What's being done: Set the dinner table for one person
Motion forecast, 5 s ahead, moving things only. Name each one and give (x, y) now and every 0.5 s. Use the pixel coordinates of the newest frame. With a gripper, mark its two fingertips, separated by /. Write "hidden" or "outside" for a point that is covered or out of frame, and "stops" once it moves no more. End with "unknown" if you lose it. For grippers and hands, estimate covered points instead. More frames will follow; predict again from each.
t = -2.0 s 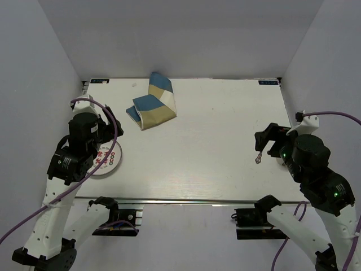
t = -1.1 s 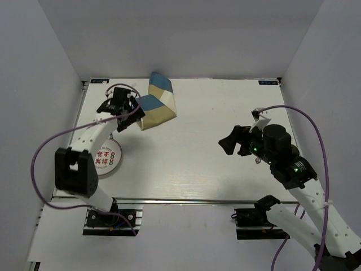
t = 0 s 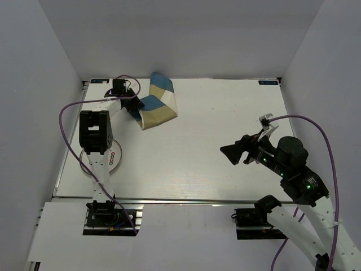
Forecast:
blue, tan and white placemat: (156, 104) (158, 103) (165, 109) (173, 121) stops
robot's left gripper: (140, 107)/(143, 104) (148, 98)/(148, 98) (169, 123)/(172, 123) (169, 146)/(179, 148) (127, 156)/(141, 143) (121, 160)/(137, 149) (123, 160)/(139, 149) stops
robot's right gripper: (221, 147)/(235, 141) (215, 146)/(229, 143) (211, 147)/(225, 145) (211, 144)/(226, 144) (175, 132)/(188, 126) (166, 139)/(173, 135) (168, 137)/(172, 135) (167, 137)/(171, 135) (167, 136)/(171, 134) (169, 136)/(172, 134) (170, 135)/(170, 135)

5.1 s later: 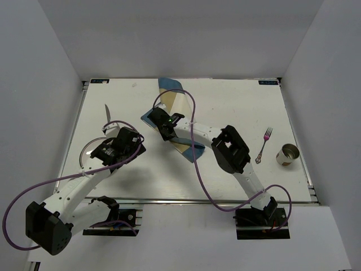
blue, tan and white placemat: (174, 120) (181, 126) (189, 126) (192, 126) (187, 126) (187, 126) (188, 126) stops
robot's left gripper: (124, 159)/(140, 149) (139, 144)/(155, 136) (170, 124)/(183, 118) (163, 120)/(177, 114) (153, 115)/(168, 111) (143, 130)/(160, 124) (142, 134)/(158, 128) (150, 132)/(166, 126) (181, 135)/(193, 127) (158, 128)/(171, 119) (150, 125)/(165, 118)
robot's right gripper: (170, 135)/(170, 135) (191, 119)/(191, 119) (228, 125)/(228, 125) (232, 144)/(237, 146) (200, 131)/(215, 131) (190, 131)/(199, 129) (195, 131)/(196, 131) (196, 130)/(196, 130) (234, 126)/(234, 126) (245, 142)/(245, 142) (229, 134)/(246, 139)

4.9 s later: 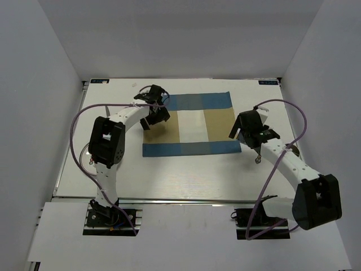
robot's left gripper: (149, 128)/(164, 121) (147, 143)/(163, 136) (149, 137)/(164, 130) (147, 136)/(162, 129) (146, 136)/(161, 130) (144, 130)/(160, 123) (120, 131)/(138, 120) (104, 165)/(116, 148) (95, 158)/(109, 142) (82, 150)/(100, 135) (82, 151)/(102, 137)
robot's right gripper: (234, 134)/(251, 141) (214, 143)/(230, 145) (213, 137)/(229, 141) (212, 135)/(228, 139) (212, 135)/(228, 139) (212, 130)/(228, 134) (218, 123)/(235, 125) (195, 143)/(206, 142) (154, 141)/(164, 142) (116, 151)/(127, 153) (117, 153)/(122, 154)

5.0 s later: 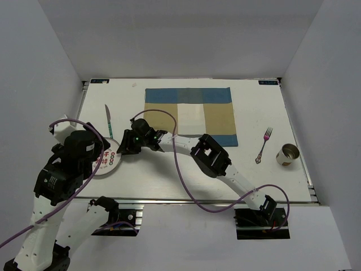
white plate with red characters: (100, 156) (103, 158) (124, 143) (165, 112) (186, 111) (191, 113) stops
robot's left gripper: (82, 151)/(102, 137) (84, 153)/(104, 140) (90, 155)/(109, 143) (94, 152)/(113, 141) (96, 151)/(115, 141) (97, 150)/(116, 140) (97, 150)/(116, 140) (97, 150)/(116, 140) (97, 150)/(116, 140) (101, 149)/(120, 141) (102, 149)/(122, 141)
robot's right gripper: (117, 152)/(123, 153) (122, 155)/(122, 155) (140, 144)/(140, 144) (190, 112)/(190, 112) (201, 117)/(201, 117) (207, 116)/(207, 116) (206, 118)/(206, 118) (203, 109)/(212, 118) (240, 103)/(255, 113) (272, 134)/(287, 147) (274, 141)/(288, 154)

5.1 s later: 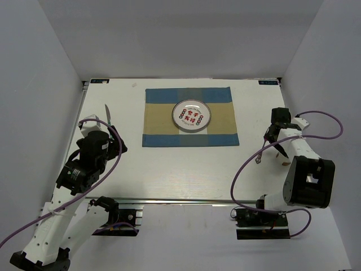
metal cup: (288, 155) (284, 152) (257, 126) (227, 97) (223, 90) stops
robot's left gripper: (102, 149)/(122, 141) (102, 149)/(122, 141) (100, 149)/(120, 140) (100, 149)/(119, 140) (100, 149)/(120, 141) (100, 149)/(120, 141) (100, 149)/(120, 141) (100, 149)/(119, 140) (105, 136)/(120, 124) (105, 137)/(118, 129) (107, 134)/(114, 131)
robot's right gripper: (274, 142)/(286, 153) (280, 146)/(280, 146) (263, 112)/(263, 112) (222, 95)/(222, 95) (220, 86)/(220, 86) (216, 86)/(220, 85) (215, 78)/(231, 78) (241, 119)/(259, 124) (232, 128)/(249, 132) (226, 134)/(241, 135) (224, 135)/(239, 135)

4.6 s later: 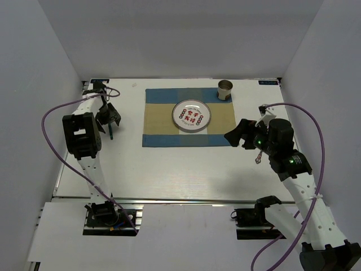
knife with green handle: (109, 122) (112, 121) (137, 117) (196, 114) (220, 118) (222, 121) (224, 122) stops
robot's left gripper: (104, 133)/(116, 126) (110, 133)/(112, 132) (138, 123)/(138, 123) (206, 121)/(207, 121) (222, 127)/(223, 127) (225, 132)/(225, 132) (226, 131)/(226, 131) (226, 132)/(229, 131) (225, 132)/(230, 130) (200, 120)/(218, 117) (132, 146)/(152, 144)
robot's right gripper: (225, 135)/(240, 135) (224, 135)/(239, 135) (226, 132)/(242, 133) (238, 125)/(255, 129) (241, 129)/(259, 132) (241, 130)/(259, 133) (241, 130)/(259, 133) (241, 130)/(259, 133) (240, 131)/(258, 134) (246, 132)/(262, 140) (264, 145)/(278, 156)

